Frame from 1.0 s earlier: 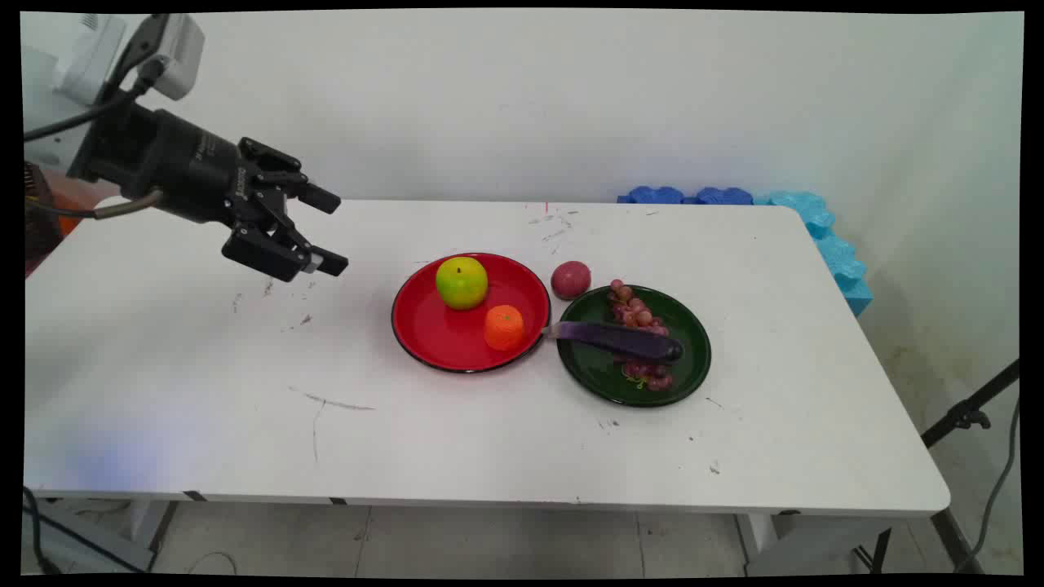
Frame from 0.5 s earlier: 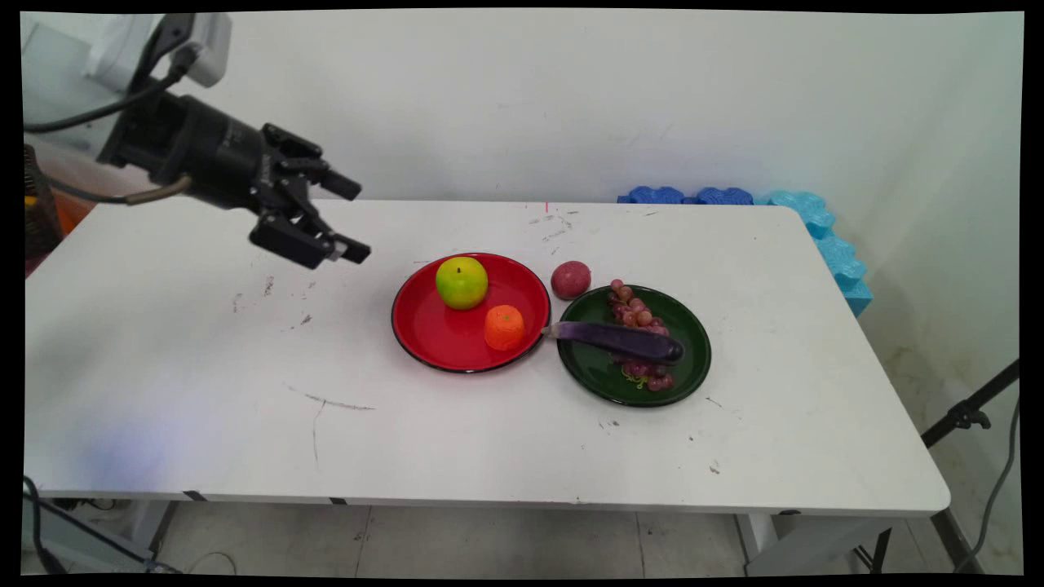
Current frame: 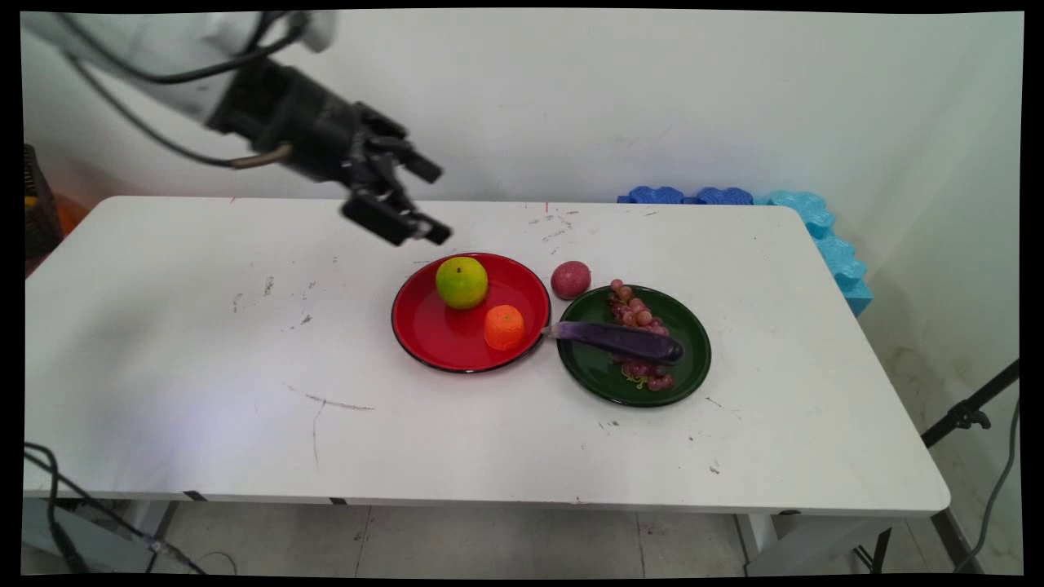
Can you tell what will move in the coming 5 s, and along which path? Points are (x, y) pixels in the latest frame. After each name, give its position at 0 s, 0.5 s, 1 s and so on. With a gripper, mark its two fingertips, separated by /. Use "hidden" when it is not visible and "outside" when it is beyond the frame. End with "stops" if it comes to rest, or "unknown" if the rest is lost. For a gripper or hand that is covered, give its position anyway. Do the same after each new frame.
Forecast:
purple eggplant: (618, 339) (618, 339) (618, 339) (618, 339) (620, 339) (623, 313) (617, 259) (578, 250) (511, 315) (507, 361) (504, 407)
black two-finger gripper: (439, 174)/(449, 235) (526, 204)/(533, 265) (594, 271)/(581, 331) (617, 309)/(601, 362) (617, 327)/(608, 357) (616, 306)/(610, 331) (607, 253)/(604, 276) (567, 245)/(563, 270) (499, 307)/(496, 333) (496, 353)/(492, 380) (492, 399)/(489, 427)

